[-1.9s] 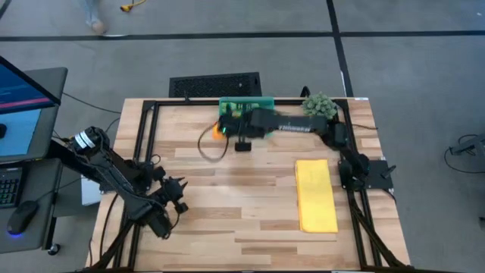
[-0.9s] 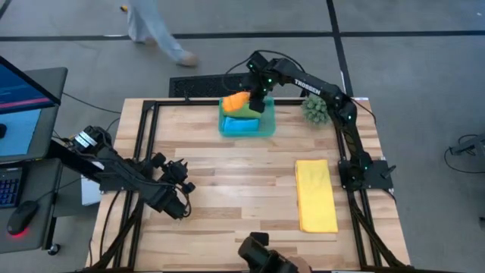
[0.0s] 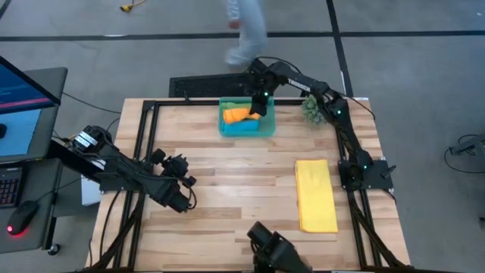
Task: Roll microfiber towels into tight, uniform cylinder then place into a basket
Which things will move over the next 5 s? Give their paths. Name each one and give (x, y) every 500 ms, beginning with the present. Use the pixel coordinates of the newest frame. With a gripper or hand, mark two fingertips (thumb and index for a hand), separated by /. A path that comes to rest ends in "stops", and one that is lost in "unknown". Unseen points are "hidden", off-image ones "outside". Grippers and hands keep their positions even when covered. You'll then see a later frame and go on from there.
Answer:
human hand: (297, 267)/(304, 260) outside (268, 262)/(273, 256) (267, 259)/(272, 252) (266, 258)/(272, 250) (259, 262)/(266, 254) (246, 261)/(254, 254) (240, 264)/(248, 257) (238, 269)/(246, 263) (234, 269)/(250, 265) (231, 268)/(252, 265)
robot's right gripper: (249, 113)/(250, 112) (248, 110)/(248, 109) (245, 113)/(246, 112) (246, 112)/(247, 109) (247, 113)/(249, 106) (249, 116)/(250, 108) (231, 103)/(234, 95) (227, 108)/(228, 102) (226, 114)/(227, 109) (225, 116)/(227, 112) (238, 120)/(239, 115)

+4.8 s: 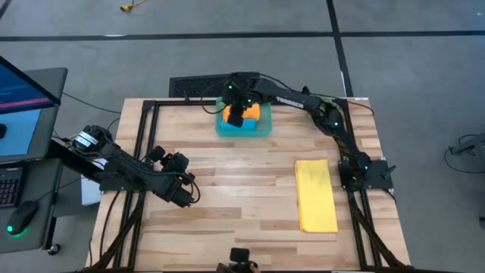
yellow towel: (316, 196) (316, 196) (316, 196) (316, 196) (316, 196) (316, 196) (299, 194) (275, 192) (271, 188) (269, 184) (267, 183)
robot's left gripper: (178, 152)/(181, 155) (179, 152)/(182, 155) (181, 152)/(184, 154) (188, 145)/(191, 147) (218, 153)/(220, 156) (229, 162)/(230, 166) (229, 163)/(230, 167) (229, 163)/(230, 167) (230, 164)/(231, 168) (232, 163)/(234, 170) (236, 169)/(237, 177)
robot's right gripper: (230, 112)/(231, 107) (250, 142)/(250, 138) (265, 151)/(266, 149) (279, 158)/(280, 156) (298, 173)/(299, 171) (310, 180)/(311, 178) (296, 183)/(298, 181) (265, 181)/(265, 181) (263, 176)/(264, 175) (270, 173)/(270, 173) (264, 182)/(265, 181)

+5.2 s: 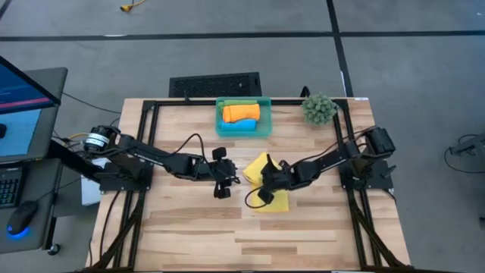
yellow towel: (267, 184) (266, 186) (265, 188) (264, 185) (263, 179) (263, 177) (263, 177) (263, 177) (260, 179) (253, 185) (246, 191)
robot's left gripper: (238, 169)/(239, 177) (236, 169)/(237, 177) (235, 172)/(235, 180) (231, 170)/(232, 177) (231, 170)/(232, 178) (238, 170)/(239, 177) (254, 173)/(254, 181) (258, 177)/(259, 185) (254, 180)/(254, 187) (242, 187)/(241, 194) (236, 192)/(234, 199)
robot's right gripper: (263, 182)/(264, 180) (259, 184)/(263, 178) (256, 166)/(259, 161) (256, 166)/(259, 162) (256, 153)/(260, 150) (264, 157)/(267, 153) (282, 166)/(284, 161) stops

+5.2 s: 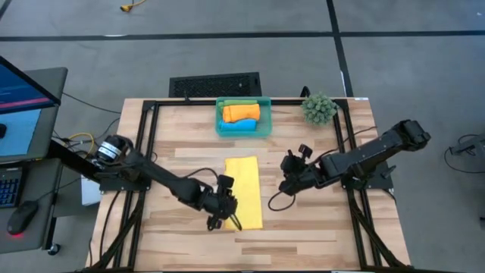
yellow towel: (243, 193) (243, 193) (243, 193) (243, 193) (243, 193) (243, 193) (244, 194) (241, 195) (235, 197) (236, 204) (235, 202)
robot's left gripper: (235, 196)/(232, 204) (228, 217)/(226, 225) (225, 222)/(223, 230) (230, 227)/(228, 234) (229, 223)/(227, 231) (230, 219)/(228, 227) (230, 219)/(228, 227) (230, 221)/(229, 224) (229, 230)/(229, 231) (228, 234)/(228, 234) (224, 231)/(224, 231)
robot's right gripper: (281, 167)/(283, 162) (275, 194)/(275, 188) (264, 214)/(264, 208) (263, 219)/(263, 211) (261, 227)/(259, 216) (259, 232)/(257, 221) (258, 230)/(256, 221) (256, 223)/(256, 222) (258, 224)/(258, 223) (254, 230)/(254, 230) (252, 227)/(252, 226)

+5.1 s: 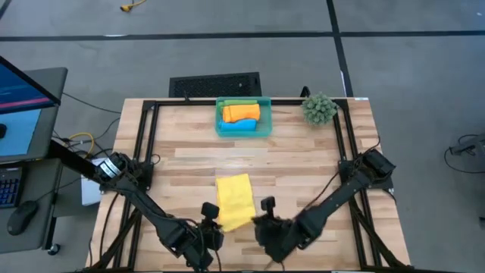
yellow towel: (235, 202) (233, 194) (234, 189) (234, 187) stops
robot's left gripper: (222, 228)/(222, 228) (216, 194)/(216, 194) (214, 183)/(215, 184) (215, 180)/(215, 180) (213, 181)/(214, 184) (215, 178)/(215, 183) (218, 185)/(219, 191) (222, 199)/(222, 205) (224, 202)/(224, 208) (228, 205)/(228, 211) (227, 197)/(227, 207)
robot's right gripper: (252, 221)/(252, 220) (248, 179)/(248, 179) (249, 174)/(249, 174) (246, 171)/(246, 171) (246, 172)/(246, 170) (251, 176)/(252, 169) (254, 182)/(255, 175) (270, 198)/(270, 192) (256, 206)/(256, 200) (251, 204)/(251, 197) (249, 207)/(248, 197)

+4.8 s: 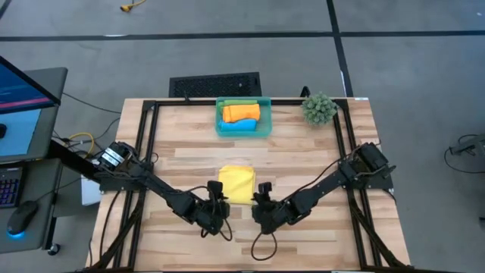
yellow towel: (236, 185) (236, 184) (237, 189) (238, 194) (238, 200) stops
robot's left gripper: (228, 198)/(227, 207) (225, 195)/(225, 205) (223, 192)/(223, 200) (223, 201)/(223, 201) (223, 215)/(223, 215) (221, 218)/(221, 218) (223, 223)/(223, 224) (223, 214)/(223, 214) (222, 210)/(222, 217) (220, 213)/(219, 220) (228, 220)/(225, 228)
robot's right gripper: (251, 209)/(250, 198) (247, 204)/(247, 194) (247, 203)/(247, 194) (247, 206)/(247, 205) (248, 218)/(248, 218) (249, 221)/(249, 220) stops

